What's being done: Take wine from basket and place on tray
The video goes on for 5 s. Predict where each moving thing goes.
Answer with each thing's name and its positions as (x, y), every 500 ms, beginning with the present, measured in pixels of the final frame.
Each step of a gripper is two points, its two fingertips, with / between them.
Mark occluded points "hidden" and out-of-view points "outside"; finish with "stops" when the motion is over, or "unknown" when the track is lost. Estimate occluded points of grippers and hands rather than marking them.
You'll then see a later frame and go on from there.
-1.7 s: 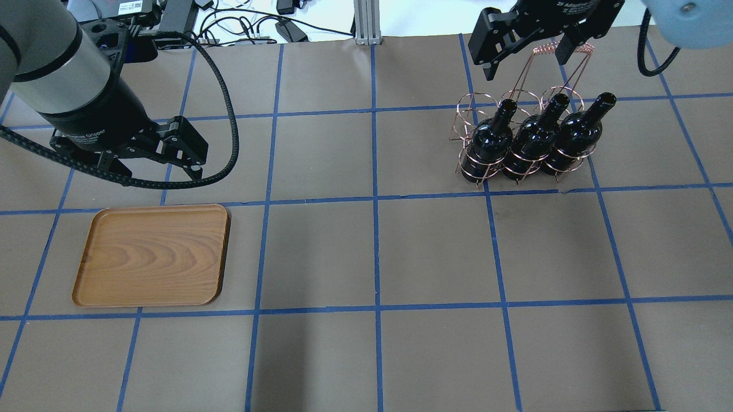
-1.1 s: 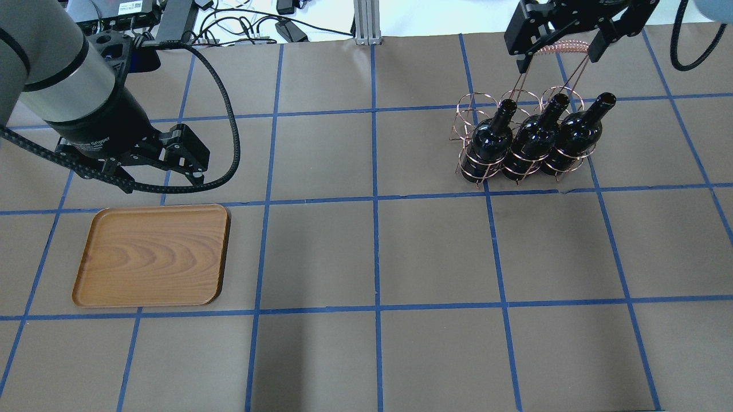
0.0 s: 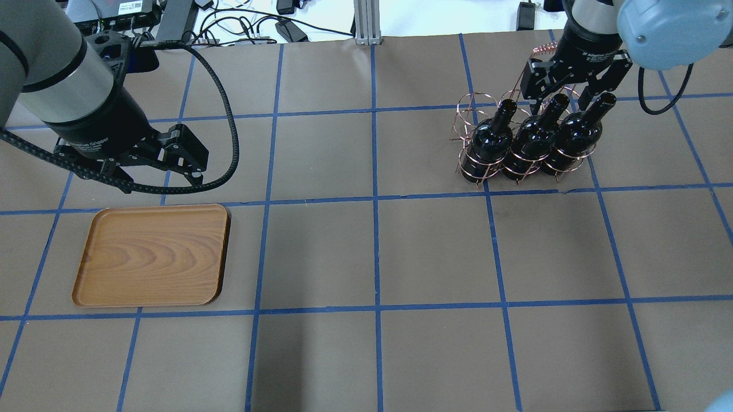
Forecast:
dark wine bottle: (535, 138) (535, 138) (535, 138) (538, 114) (556, 124) (495, 164) (419, 182) (364, 189) (337, 193) (324, 203) (326, 223)
robot's right gripper: (538, 109)/(583, 105) (541, 109)/(571, 106) (546, 107)/(564, 105) (550, 74)/(569, 73) (576, 66)/(600, 65) (506, 125)/(529, 125) (415, 146)/(436, 148) (351, 158)/(369, 161) (325, 163)/(343, 168) (313, 171)/(330, 176) (313, 194)/(330, 199)

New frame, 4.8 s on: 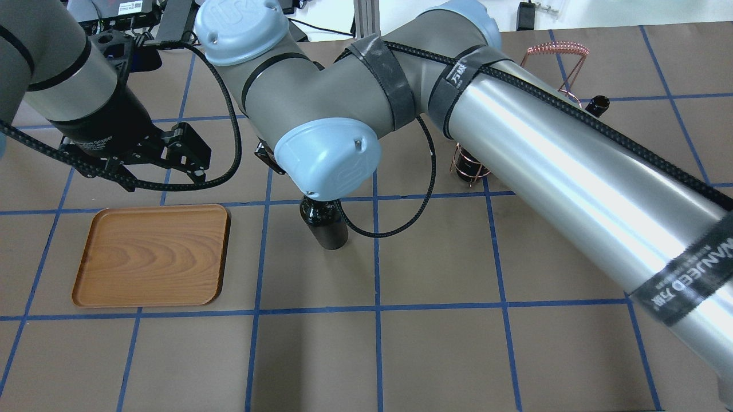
dark wine bottle: (323, 215) (329, 230) (338, 233) stops
robot's left gripper: (136, 185)/(200, 181) (137, 185)/(201, 181) (136, 185)/(200, 181) (126, 185)/(191, 179) (131, 178)/(195, 173) (179, 174)/(241, 172) (257, 178)/(315, 180) (301, 192)/(357, 197) (308, 200)/(361, 207) (303, 202)/(350, 211) (305, 203)/(346, 210)
robot's right gripper: (311, 185)/(328, 190) (316, 199)/(334, 204) (315, 195)/(348, 203) (331, 160)/(386, 167) (422, 109)/(485, 102) (485, 93)/(550, 82) (489, 89)/(554, 80) stops

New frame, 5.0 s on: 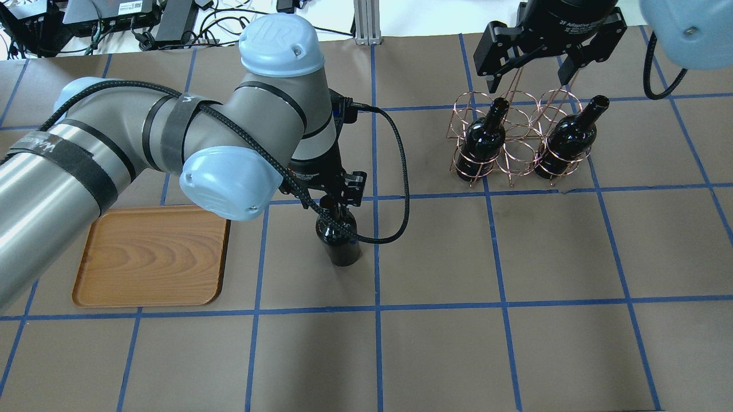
dark wine bottle: (338, 233) (338, 233) (338, 233) (338, 233) (337, 233) (311, 206) (219, 175) (146, 185) (111, 215) (114, 221) (117, 224)
robot's left gripper: (306, 203)/(345, 210) (315, 207)/(342, 212) (313, 209)/(345, 214) (311, 210)/(346, 215) (320, 214)/(339, 216) (304, 193)/(322, 195) (195, 140)/(215, 142) (91, 158)/(110, 159) (64, 191)/(81, 191) (67, 198)/(84, 198) (72, 201)/(88, 201)

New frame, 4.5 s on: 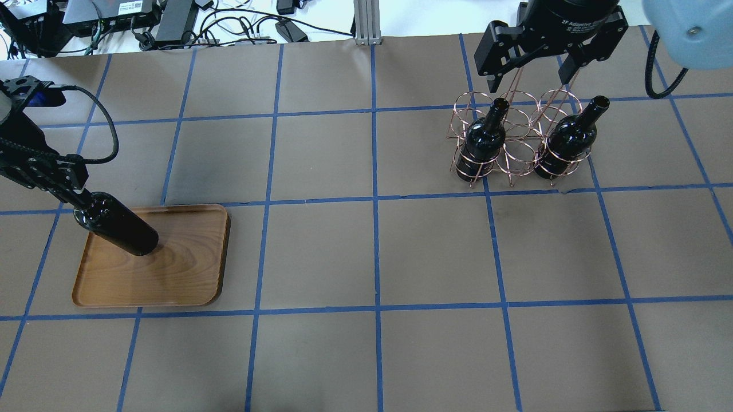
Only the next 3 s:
robot's left gripper: (67, 197)/(84, 198) (72, 200)/(88, 201) (71, 202)/(90, 202) (47, 197)/(95, 195) (32, 153)/(96, 150) (97, 131)/(164, 128) (144, 133)/(209, 130)

